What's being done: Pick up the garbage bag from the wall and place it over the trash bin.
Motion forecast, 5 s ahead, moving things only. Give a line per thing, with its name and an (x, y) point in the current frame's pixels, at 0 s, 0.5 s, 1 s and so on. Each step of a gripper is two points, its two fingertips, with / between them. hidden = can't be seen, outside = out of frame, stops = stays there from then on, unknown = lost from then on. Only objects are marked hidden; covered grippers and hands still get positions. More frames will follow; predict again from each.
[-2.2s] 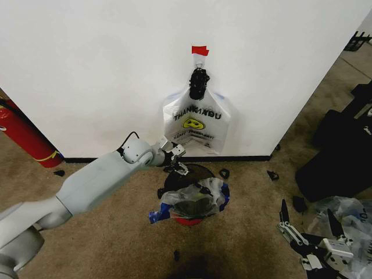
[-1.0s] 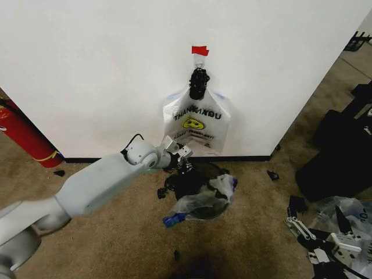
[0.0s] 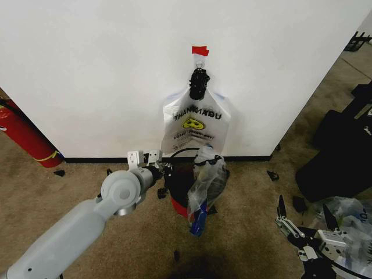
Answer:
clear plastic bag with blue handles: (207, 186) (212, 188) (209, 189) (207, 196) stops
black mesh trash bin with red base: (196, 183) (199, 188) (196, 189) (194, 195) stops
robot's left gripper: (172, 164)/(172, 164) (174, 176)/(174, 176) (172, 180)/(172, 180) (172, 187)/(172, 186) (160, 184)/(172, 181) (163, 166)/(187, 173) (198, 172)/(220, 184) (210, 173)/(228, 185) (209, 176)/(216, 180) (207, 177)/(207, 177) (190, 176)/(190, 176)
robot's right gripper: (320, 205)/(283, 199) (321, 208)/(284, 201) (319, 210)/(282, 203) (317, 209)/(281, 202) (316, 206)/(280, 200) (321, 203)/(285, 195) (326, 209)/(291, 198) (325, 209)/(290, 199) (322, 207)/(287, 197) (318, 205)/(285, 196) (280, 189)/(253, 186)

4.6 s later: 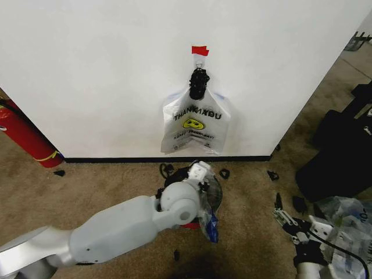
clear plastic bag with blue handles: (206, 197) (205, 196) (205, 196) (205, 195) (205, 195) (205, 195) (204, 194) (203, 192) (201, 187) (200, 185) (203, 184)
black mesh trash bin with red base: (194, 196) (194, 196) (194, 196) (194, 196) (194, 196) (194, 196) (194, 196) (194, 194) (200, 190) (203, 187) (205, 185)
robot's left gripper: (205, 176)/(205, 176) (189, 177)/(189, 177) (195, 172)/(195, 172) (189, 171)/(189, 171) (189, 172)/(189, 172) (190, 173)/(190, 173) (189, 174)/(189, 174) (188, 173)/(188, 173) (175, 168)/(175, 168) (162, 168)/(162, 168) (169, 178)/(169, 178)
robot's right gripper: (316, 205)/(283, 196) (273, 186)/(248, 184) (251, 183)/(230, 183) (230, 182)/(210, 179) (227, 191)/(207, 186) (221, 190)/(207, 187) (215, 190)/(213, 190) (216, 190)/(216, 190) (221, 189)/(221, 189) (227, 190)/(227, 190) (227, 186)/(227, 186)

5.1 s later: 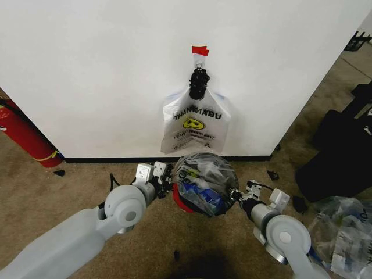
clear plastic bag with blue handles: (205, 184) (208, 186) (211, 189) (213, 191) (214, 192) (214, 192) (214, 192) (214, 192) (216, 189) stops
black mesh trash bin with red base: (206, 185) (209, 187) (213, 190) (215, 191) (216, 193) (216, 193) (217, 193) (218, 193) (219, 188) stops
robot's left gripper: (169, 175)/(171, 176) (153, 167)/(169, 171) (193, 181)/(212, 207) (213, 183)/(226, 207) (212, 185)/(221, 203) (210, 192)/(218, 208) (215, 201)/(217, 203) (217, 203)/(217, 204) (213, 211)/(213, 212) (208, 227)/(208, 227) (199, 221)/(199, 221)
robot's right gripper: (228, 187)/(228, 187) (236, 189)/(236, 189) (236, 191)/(236, 191) (237, 193)/(237, 193) (238, 194)/(238, 194) (239, 194)/(239, 194) (238, 193)/(238, 193) (239, 193)/(239, 193) (241, 190)/(241, 190) (239, 187)/(239, 187) (243, 190)/(243, 189)

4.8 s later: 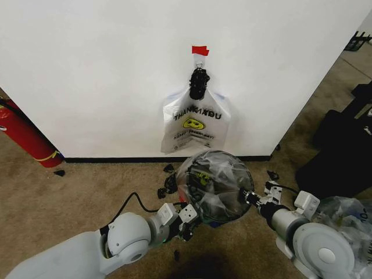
black mesh trash bin with red base: (219, 187) (219, 187) (222, 188) (220, 190) (215, 193) (214, 194) (214, 194) (214, 194) (216, 193) (215, 193) (213, 193)
robot's left gripper: (202, 221)/(202, 221) (197, 220)/(198, 222) (171, 202)/(182, 214) (178, 166)/(197, 173) (178, 153)/(195, 154) (180, 153)/(194, 155) (187, 156)/(192, 157) (188, 155)/(196, 156) (192, 159)/(200, 161) (196, 160)/(196, 160) (193, 163)/(193, 163)
robot's right gripper: (242, 189)/(242, 189) (244, 190)/(244, 190) (246, 189)/(246, 189) (244, 177)/(244, 177) (236, 176)/(236, 177) (234, 177)/(234, 177) (235, 176)/(235, 176) (235, 175)/(234, 175) (236, 175)/(236, 175) (235, 175)/(235, 175) (233, 175)/(233, 175)

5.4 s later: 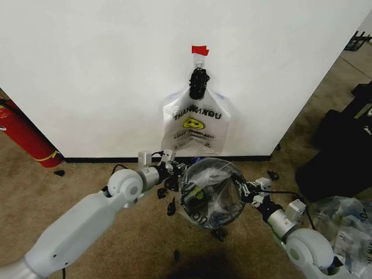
clear plastic bag with blue handles: (211, 192) (211, 188) (221, 186) (229, 179) (227, 175) (231, 175) (235, 174) (237, 175) (238, 173) (242, 171) (243, 170)
black mesh trash bin with red base: (212, 192) (212, 187) (224, 185) (231, 179) (228, 176) (232, 177) (236, 176) (238, 177) (239, 176) (244, 172) (245, 171)
robot's left gripper: (189, 162)/(193, 163) (160, 153)/(175, 155) (161, 160)/(177, 162) (187, 173)/(190, 174) (208, 183)/(208, 183) (229, 193)/(230, 193) (233, 179)/(233, 179) (232, 176)/(232, 176) (237, 177)/(237, 177) (233, 175)/(233, 175) (247, 167)/(247, 167)
robot's right gripper: (233, 175)/(233, 175) (235, 176)/(234, 176) (248, 182)/(248, 182) (259, 181)/(259, 181) (256, 174)/(256, 174) (259, 174)/(259, 174) (264, 174)/(264, 174) (266, 175)/(266, 175) (268, 174)/(268, 174) (268, 174)/(268, 174) (273, 175)/(273, 175)

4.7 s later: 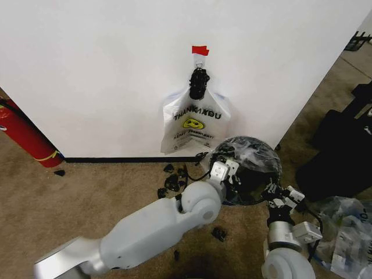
clear plastic bag with blue handles: (244, 170) (243, 170) (243, 169) (242, 169) (242, 170) (239, 172) (236, 175) (235, 175) (237, 173) stops
black mesh trash bin with red base: (245, 171) (245, 171) (244, 172) (244, 172) (243, 173) (241, 174) (237, 177) (236, 177) (238, 175) stops
robot's left gripper: (237, 174)/(237, 174) (245, 160)/(245, 160) (240, 159)/(241, 159) (234, 157)/(234, 157) (244, 166)/(244, 166) (238, 163)/(238, 164) (244, 166)/(244, 166) (239, 166)/(240, 166) (238, 167)/(238, 167) (239, 161)/(239, 161) (238, 155)/(238, 155)
robot's right gripper: (272, 173)/(272, 173) (273, 176)/(273, 176) (276, 174)/(275, 174) (271, 174)/(271, 174) (272, 174)/(272, 174) (269, 174)/(269, 174) (267, 176)/(266, 176) stops

